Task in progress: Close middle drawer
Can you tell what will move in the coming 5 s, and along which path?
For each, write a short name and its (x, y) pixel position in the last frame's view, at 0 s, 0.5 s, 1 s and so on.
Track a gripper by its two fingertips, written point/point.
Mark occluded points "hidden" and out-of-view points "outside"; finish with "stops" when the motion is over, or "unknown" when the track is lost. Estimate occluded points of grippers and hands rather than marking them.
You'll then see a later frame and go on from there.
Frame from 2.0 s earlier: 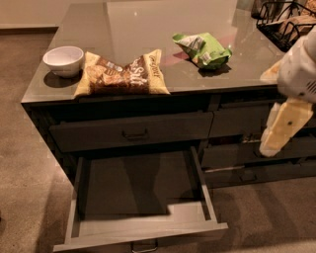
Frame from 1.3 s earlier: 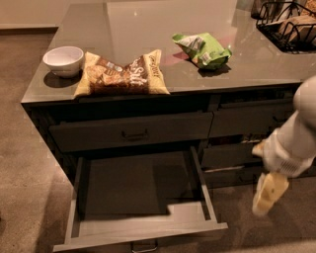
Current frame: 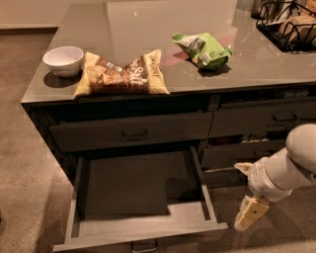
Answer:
dark gray drawer with metal handle: (141, 199) (141, 199) (141, 199) (141, 199) (141, 199) (140, 197) (140, 192) (139, 186) (139, 176) (138, 170) (138, 169)
robot gripper: (236, 166)/(238, 228) (218, 180)/(224, 237) (201, 194)/(210, 247) (185, 207)/(197, 251) (176, 216)/(184, 249) (170, 219)/(175, 242) (169, 209)/(174, 235) (168, 190)/(171, 223) (168, 177)/(171, 219) (167, 174)/(170, 221) (164, 165)/(166, 211)

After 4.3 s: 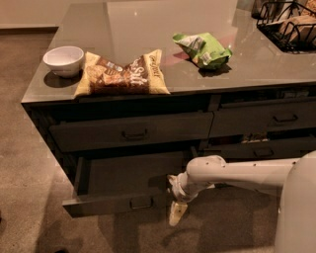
dark gray drawer with metal handle: (138, 170) (138, 170) (138, 169) (138, 166) (138, 165) (138, 163) (138, 163) (138, 163) (138, 163) (138, 162) (137, 157)
robot gripper: (168, 176)/(172, 224) (165, 168)/(168, 214) (162, 160)/(163, 204) (163, 157)/(163, 200) (165, 154)/(163, 197) (170, 155)/(166, 199) (173, 159)/(171, 207) (165, 183)/(164, 205) (156, 198)/(157, 201) (156, 197)/(157, 199) (157, 190)/(157, 193)

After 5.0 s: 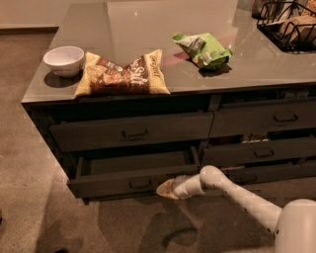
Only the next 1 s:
dark gray drawer with metal handle: (137, 157) (137, 151) (136, 145)
robot gripper: (157, 190)/(157, 193) (157, 182)/(157, 184) (156, 173)/(157, 175)

